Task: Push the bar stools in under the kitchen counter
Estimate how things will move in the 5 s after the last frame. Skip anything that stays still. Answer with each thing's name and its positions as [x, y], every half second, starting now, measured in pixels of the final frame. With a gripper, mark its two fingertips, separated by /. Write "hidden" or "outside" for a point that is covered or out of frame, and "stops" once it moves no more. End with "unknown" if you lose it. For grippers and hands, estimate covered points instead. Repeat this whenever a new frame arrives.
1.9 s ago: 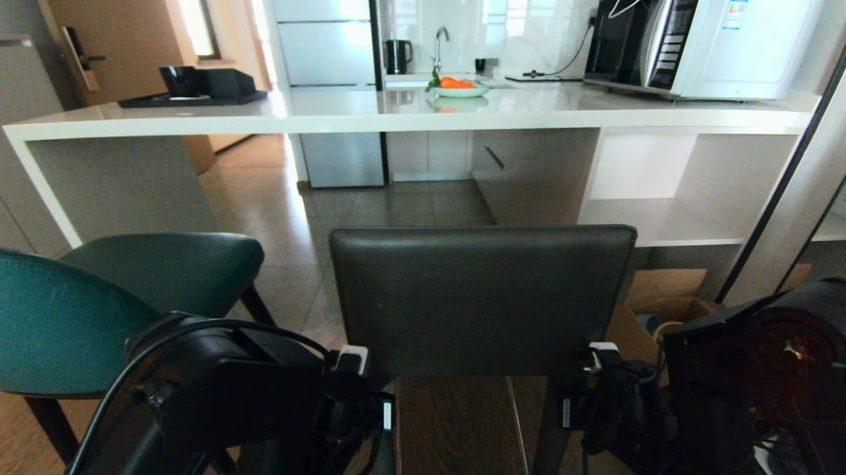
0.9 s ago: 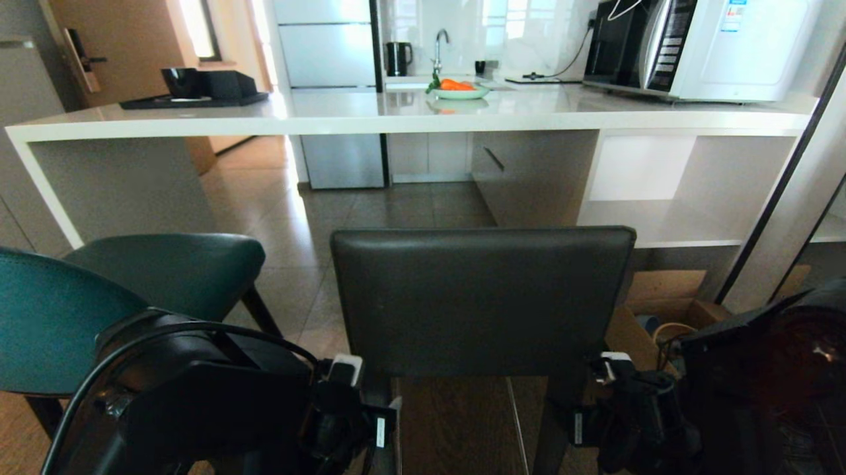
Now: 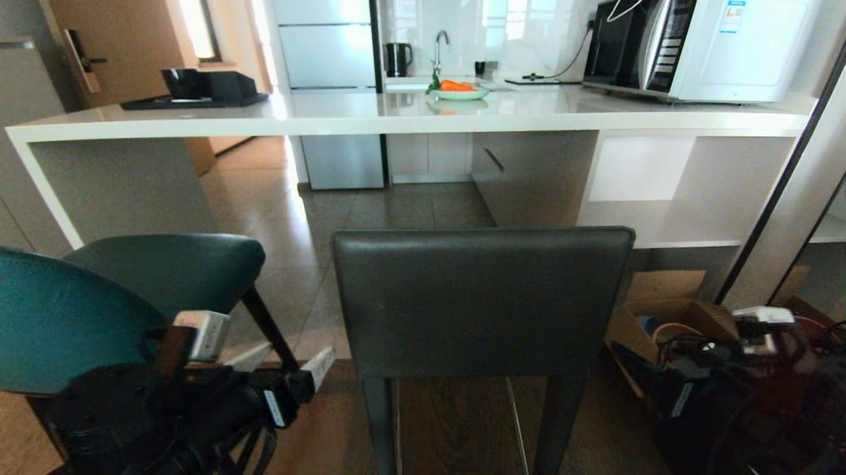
robot's left gripper: [271, 341]/[333, 343] [122, 303]/[198, 293] outside/[47, 333] outside outside outside outside outside outside outside outside
robot's right gripper: [647, 338]/[649, 338] [814, 313]/[817, 313] outside outside outside outside outside outside outside stops

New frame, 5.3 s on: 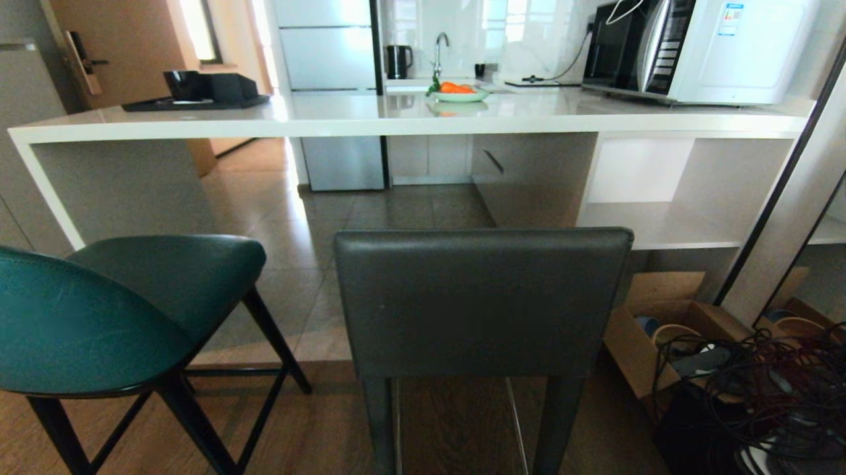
teal bar stool: [122, 335] [122, 335] [122, 335] [122, 335] [132, 335] [158, 332] [196, 329] [237, 328] [293, 327] [367, 326] [408, 326]

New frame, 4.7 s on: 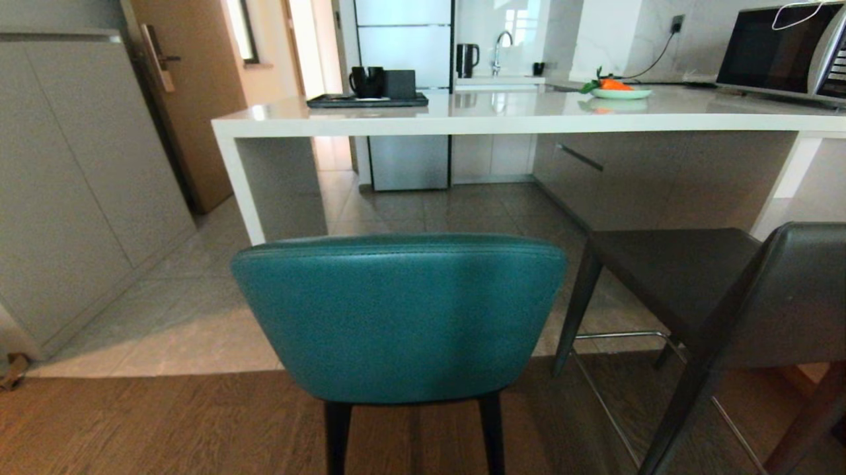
teal bar stool: [403, 326] [412, 326] [419, 326] [419, 326] [419, 326] [419, 326] [419, 326] [419, 326] [419, 326] [421, 322] [423, 313]
robot's left gripper: outside outside outside outside [13, 467]/[15, 469] [155, 398]/[156, 399] [264, 402]/[266, 402] [307, 401]/[309, 402] [315, 392]/[317, 393] [321, 375]/[323, 376] [326, 357]/[328, 357]
robot's right gripper: outside outside outside outside outside [770, 416]/[770, 414] [645, 414]/[645, 413] [576, 431]/[578, 430] [538, 401]/[540, 401] [525, 388]/[527, 388] [521, 368]/[523, 367]

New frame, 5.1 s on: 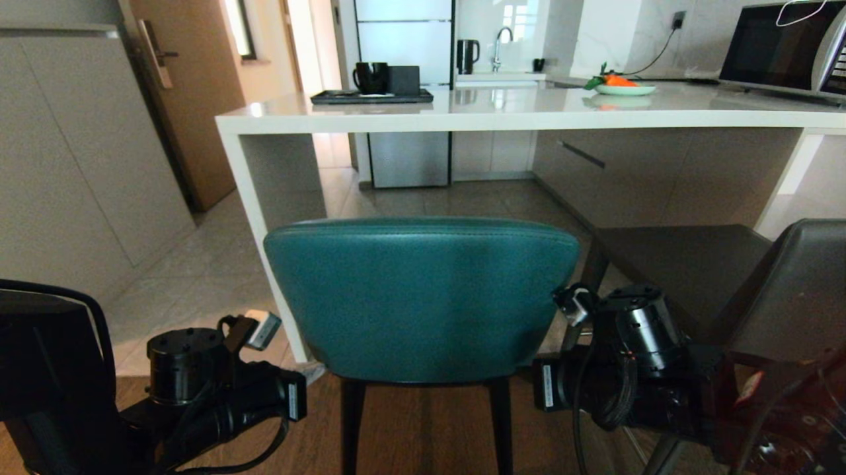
teal bar stool: [423, 311] [424, 300] [425, 292] [426, 284] [421, 275] [422, 272] [427, 269] stops
robot's left gripper: [327, 355]/[328, 355] [328, 336]/[330, 336] [331, 335]/[333, 335] [334, 333]/[335, 333] [334, 337]/[335, 337] [335, 323]/[337, 323] [337, 295]/[339, 295] [332, 291]/[334, 291] [334, 284]/[336, 284] stops
robot's right gripper: [523, 362]/[525, 362] [518, 345]/[520, 345] [521, 318]/[523, 318] [512, 307]/[514, 307] [503, 291]/[505, 291] [512, 299]/[514, 299] [518, 302]/[519, 302] [521, 292]/[522, 292] [516, 279]/[518, 279] [516, 290]/[518, 290] [517, 290]/[519, 290]

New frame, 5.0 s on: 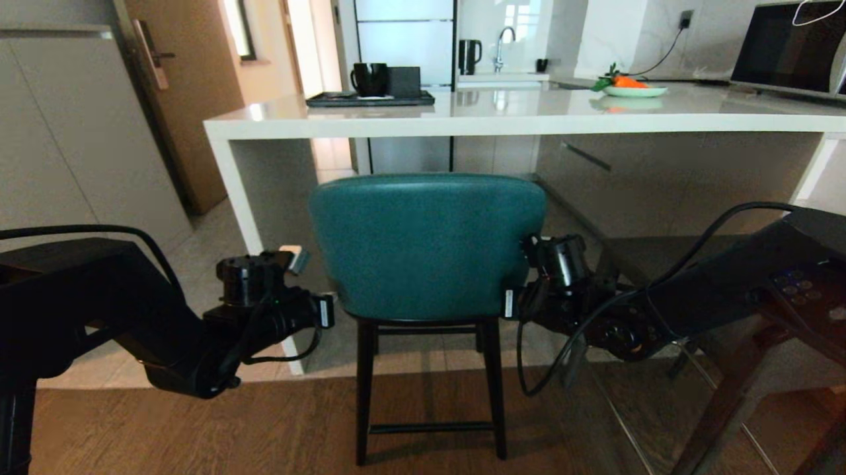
robot's left gripper: [338, 286]/[339, 286] [339, 288]/[340, 288] [339, 286]/[340, 287] [340, 288]/[342, 288] [340, 287]/[342, 287] [340, 287]/[341, 287] [340, 287]/[341, 287] [341, 285]/[342, 285] [341, 302]/[343, 302] [331, 325]/[332, 326] [284, 323]/[285, 323]
robot's right gripper: [517, 290]/[519, 290] [517, 288]/[518, 288] [518, 286]/[520, 287] [518, 288]/[520, 288] [519, 288]/[521, 288] [519, 287]/[520, 287] [519, 287]/[521, 287] [517, 286]/[519, 286] [517, 304]/[519, 304] [540, 317]/[542, 317] [642, 300]/[644, 300]

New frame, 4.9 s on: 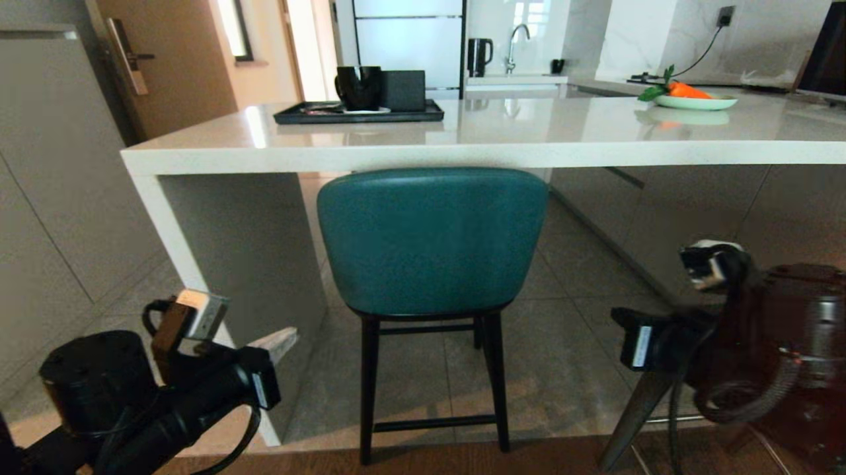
teal bar stool: [432, 263] [432, 263] [432, 263] [432, 263] [432, 263] [432, 263] [432, 263] [432, 263] [432, 263] [431, 256] [429, 241]
robot's left gripper: [294, 323]/[295, 323] [205, 315]/[208, 315] [80, 313]/[83, 313] outside outside outside outside outside outside stops
robot's right gripper: [620, 303]/[623, 303] [826, 303]/[829, 304] outside outside outside outside outside stops

